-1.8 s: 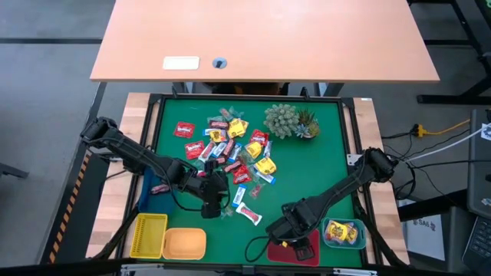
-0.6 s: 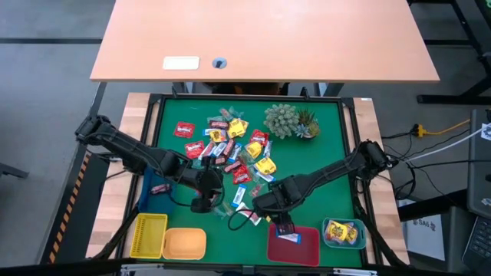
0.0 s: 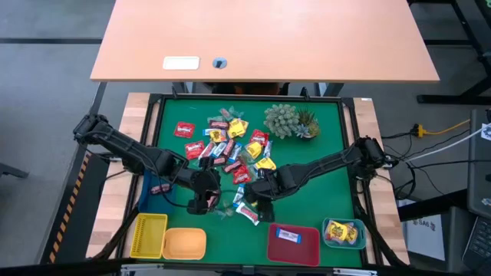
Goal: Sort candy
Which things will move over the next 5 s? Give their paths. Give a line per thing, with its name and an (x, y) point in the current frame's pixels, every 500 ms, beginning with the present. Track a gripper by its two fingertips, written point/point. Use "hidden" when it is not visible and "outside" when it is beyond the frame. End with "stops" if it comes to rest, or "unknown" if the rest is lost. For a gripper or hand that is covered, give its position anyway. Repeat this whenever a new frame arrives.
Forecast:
white candy bar with red lettering: (249, 214) hidden (249, 214) (249, 214) (249, 214) (250, 213) (251, 211) (251, 207) (250, 195) (249, 176) (243, 179)
robot's left gripper: (221, 187)/(220, 195) (221, 187)/(219, 195) (220, 187)/(219, 195) (221, 187)/(219, 195) (221, 187)/(219, 195) (222, 183)/(220, 191) (222, 182)/(221, 190) (219, 181)/(217, 189) (207, 178)/(205, 186) (209, 175)/(207, 183) (226, 171)/(224, 179)
robot's right gripper: (257, 206)/(257, 194) (246, 214)/(250, 203) (246, 215)/(250, 204) (245, 215)/(249, 205) (243, 215)/(246, 205) (244, 214)/(247, 203) (245, 211)/(246, 206) (243, 210)/(244, 205) (240, 197)/(240, 192) (245, 174)/(244, 169) (238, 183)/(237, 179)

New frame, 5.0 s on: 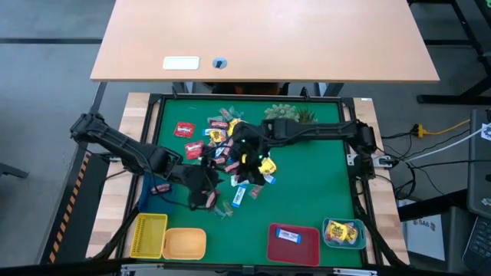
white candy bar with red lettering: (243, 179) (237, 179) (236, 182) (232, 182) (231, 182) (231, 182) (219, 187) (199, 195) hidden hidden hidden
robot's left gripper: (226, 171)/(224, 179) (230, 173)/(228, 181) (229, 178)/(226, 185) (231, 176)/(228, 184) (231, 176)/(229, 181) (230, 176)/(229, 181) (227, 176)/(226, 181) (194, 193)/(193, 198) (160, 193)/(161, 197) (157, 185)/(158, 189) (158, 182)/(162, 191)
robot's right gripper: (238, 183)/(237, 179) (230, 180)/(229, 176) (228, 182)/(227, 178) (224, 181)/(223, 177) (223, 180)/(223, 176) (223, 179)/(223, 174) (235, 168)/(234, 160) (255, 164)/(252, 155) (259, 170)/(257, 162) (251, 184)/(247, 175) (246, 193)/(241, 184)

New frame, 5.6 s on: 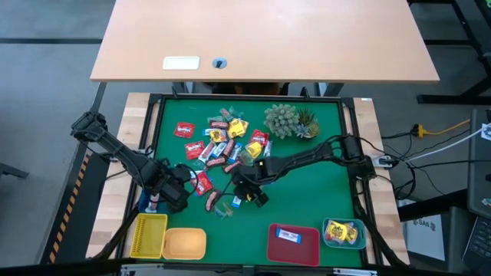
blue and white candy bar: (239, 195) (237, 195) (237, 195) (239, 195) hidden hidden hidden hidden hidden hidden (279, 247)
robot's left gripper: (177, 184)/(181, 193) (179, 185)/(183, 194) (181, 183)/(185, 193) (182, 184)/(186, 193) (195, 184)/(199, 193) (201, 186)/(203, 196) (202, 184)/(205, 194) (203, 183)/(205, 193) (206, 185)/(208, 195) (210, 189)/(212, 199) (212, 193)/(217, 201)
robot's right gripper: (243, 196)/(237, 188) (241, 196)/(235, 189) (243, 197)/(238, 191) (242, 195)/(241, 194) (256, 199)/(255, 198) (271, 201)/(270, 199) (286, 213)/(285, 211) (283, 223)/(282, 221) (292, 240)/(291, 236) (293, 242)/(290, 233) (300, 245)/(295, 236)

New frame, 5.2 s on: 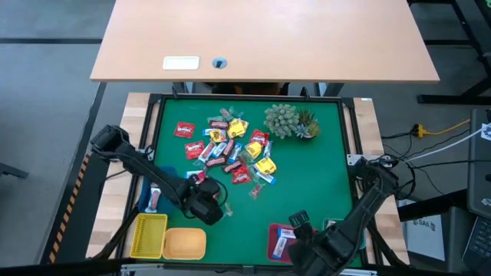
brown candy bar: (213, 200) hidden hidden hidden hidden hidden hidden hidden hidden hidden (163, 177)
robot's left gripper: (212, 195)/(217, 203) (212, 192)/(217, 200) (211, 194)/(216, 201) (211, 197)/(214, 201) (217, 199)/(220, 203) (201, 186)/(202, 191) (185, 188)/(186, 194) (157, 180)/(161, 184) (153, 182)/(159, 189) (186, 197)/(190, 205) (217, 207)/(217, 219)
robot's right gripper: (301, 245)/(297, 236) (304, 235)/(299, 225) (307, 223)/(304, 213) (294, 229)/(291, 219) (279, 208)/(279, 199) stops

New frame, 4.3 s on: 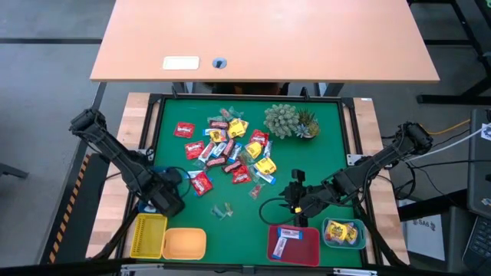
robot's left gripper: (169, 192)/(175, 200) (210, 201)/(212, 211) (220, 207)/(219, 218) (220, 208)/(218, 218) (220, 208)/(218, 218) (220, 210)/(219, 215) (221, 215)/(221, 218) (227, 235)/(226, 239) (192, 250)/(192, 253) (185, 241)/(185, 246) (214, 236)/(213, 244)

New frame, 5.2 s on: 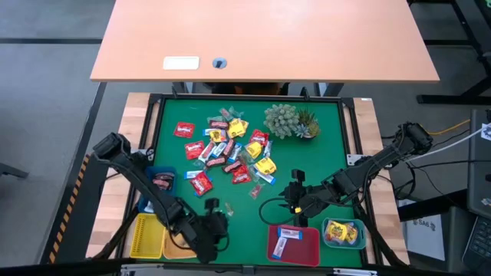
green hard candy in clear wrapper: (228, 209) hidden hidden (228, 209) (228, 209) hidden (239, 209) (246, 222) hidden hidden hidden
robot's left gripper: (230, 227)/(229, 235) (242, 209)/(241, 218) (237, 203)/(232, 213) (229, 201)/(224, 210) (232, 199)/(227, 209) (233, 204)/(228, 212) (234, 207)/(232, 210) (250, 218)/(249, 221) (213, 250)/(212, 254) (181, 238)/(180, 243) (183, 234)/(184, 242)

